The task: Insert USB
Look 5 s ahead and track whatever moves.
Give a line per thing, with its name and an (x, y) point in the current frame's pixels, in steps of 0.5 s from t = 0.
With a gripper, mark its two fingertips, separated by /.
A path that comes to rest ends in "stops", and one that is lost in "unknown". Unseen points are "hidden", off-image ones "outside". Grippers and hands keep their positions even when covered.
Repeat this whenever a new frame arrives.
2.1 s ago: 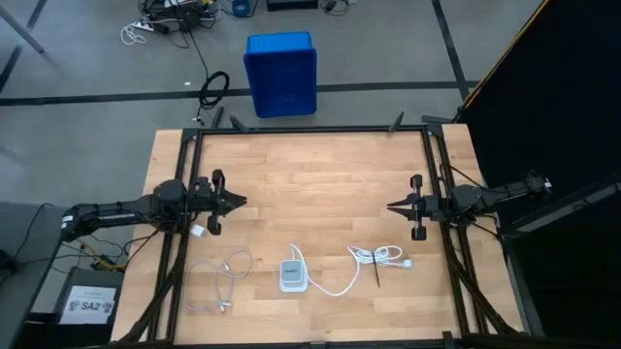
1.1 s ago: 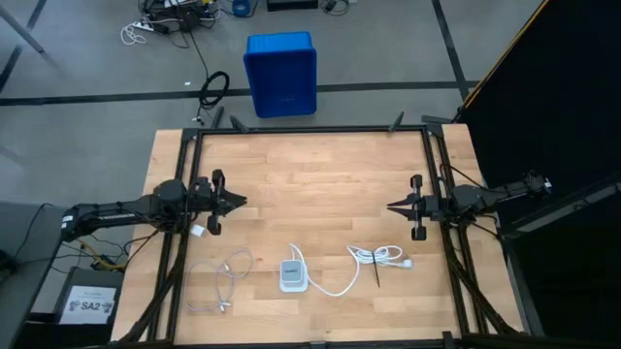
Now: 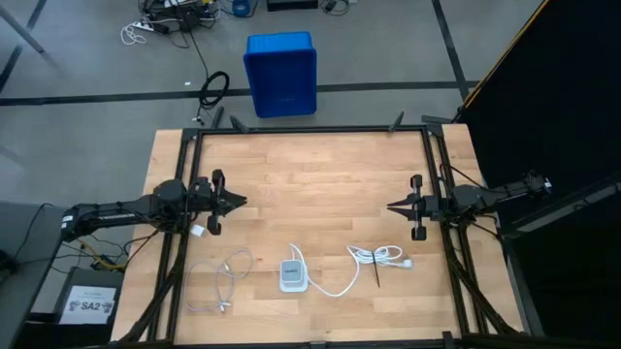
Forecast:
robot's left gripper: (247, 201)/(247, 203) (246, 199)/(246, 200) (235, 172)/(235, 173) (218, 197)/(219, 199) (203, 220)/(203, 220) (199, 232)/(199, 232) (195, 234)/(195, 234) (222, 239)/(222, 239) (208, 230)/(208, 230) (198, 230)/(198, 230) (197, 229)/(197, 229)

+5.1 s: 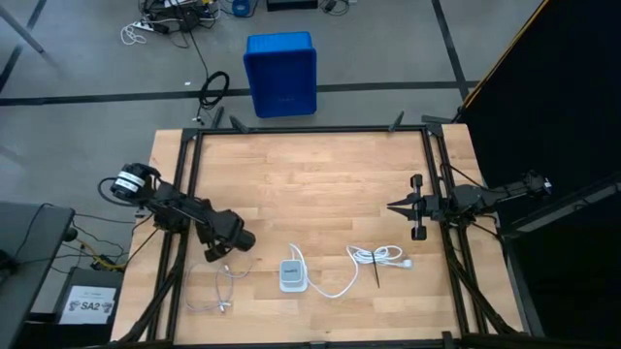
robot's left gripper: (201, 231)/(201, 231) (224, 222)/(224, 222) (226, 217)/(227, 223) (219, 214)/(226, 224) (224, 209)/(233, 218) (221, 213)/(231, 222) (251, 213)/(256, 218) (300, 199)/(303, 205) (318, 192)/(322, 209) (278, 193)/(281, 211) (211, 261)/(213, 278)

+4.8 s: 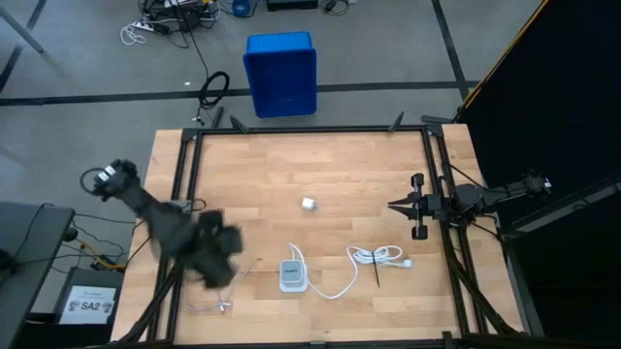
pale pink USB cable: (219, 279) (219, 279) (219, 279) (219, 279) (219, 279) (219, 279) (220, 279) (221, 278) (223, 273) (225, 269) (226, 262)
robot's left gripper: (229, 238)/(231, 255) (216, 273)/(218, 289) (222, 258)/(224, 273) (228, 259)/(227, 274) (232, 274)/(231, 286) (233, 275)/(232, 287) (235, 279)/(234, 291) (226, 285)/(224, 297) (228, 267)/(226, 278) (229, 262)/(227, 273) (232, 253)/(231, 264)

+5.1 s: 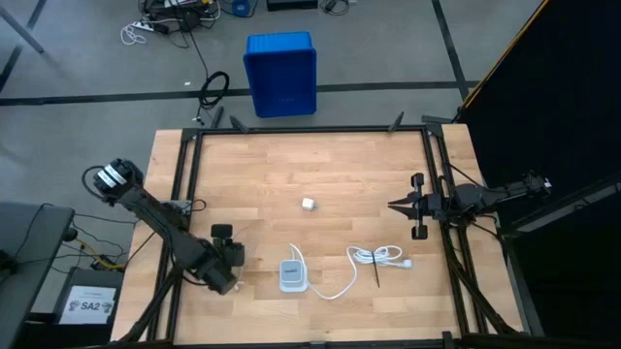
pale pink USB cable: (226, 261) (228, 256) (230, 252) (231, 247) (233, 243) (237, 241) (242, 237) (251, 230) (265, 221) (283, 213) (301, 204)
robot's left gripper: (233, 251)/(232, 262) (238, 244)/(238, 255) (239, 243)/(239, 248) (239, 238)/(239, 246) (241, 236)/(241, 244) (244, 242)/(244, 242) (265, 239)/(265, 239) (265, 222)/(265, 222) (277, 216)/(277, 216) (307, 185)/(307, 185) (314, 173)/(314, 173)
robot's right gripper: (388, 205)/(388, 205) (388, 205)/(388, 205) (388, 205)/(388, 205) (388, 205)/(388, 205) (388, 205)/(388, 205) (388, 205)/(388, 205) (388, 205)/(388, 205) (388, 205)/(388, 205) (395, 197)/(395, 197) (380, 191)/(380, 190) (332, 180)/(332, 179)

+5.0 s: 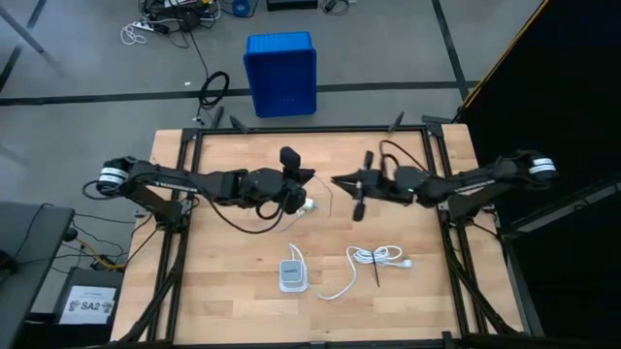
pale pink USB cable: (301, 204) (298, 205) (296, 207) (296, 212) (294, 216) (293, 218) (292, 221) (291, 221) (292, 220) (293, 218) (296, 215)
robot's left gripper: (314, 173)/(314, 173) (305, 170)/(305, 170) (303, 173)/(303, 173) (310, 186)/(310, 186) (310, 194)/(310, 195) (299, 186)/(299, 192) (289, 206)/(289, 214) (296, 211)/(297, 219) (300, 197)/(301, 207) (306, 191)/(307, 200) (307, 189)/(307, 197)
robot's right gripper: (332, 180)/(332, 179) (311, 187)/(311, 180) (312, 191)/(314, 184) (310, 191)/(311, 185) (310, 200)/(310, 199) (310, 198)/(310, 198) (309, 216)/(309, 216) (309, 216)/(309, 216) (309, 202)/(309, 202) (310, 200)/(310, 200) (314, 190)/(314, 190)

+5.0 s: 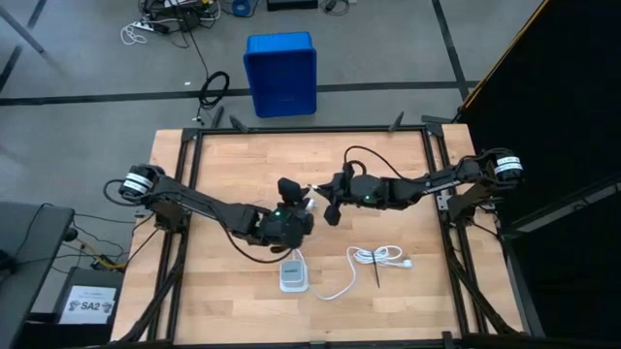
robot's left gripper: (308, 189)/(308, 197) (314, 184)/(314, 193) (314, 184)/(313, 191) (312, 188)/(312, 188) (296, 186)/(296, 186) (283, 202)/(283, 202) (289, 209)/(289, 209) (294, 212)/(294, 212) (295, 212)/(295, 213) (294, 206)/(295, 213) (289, 204)/(291, 213)
robot's right gripper: (314, 189)/(314, 189) (313, 193)/(313, 193) (313, 193)/(313, 193) (313, 193)/(313, 193) (312, 206)/(313, 199) (315, 202)/(318, 191) (295, 212)/(295, 202) (295, 212)/(295, 205) stops

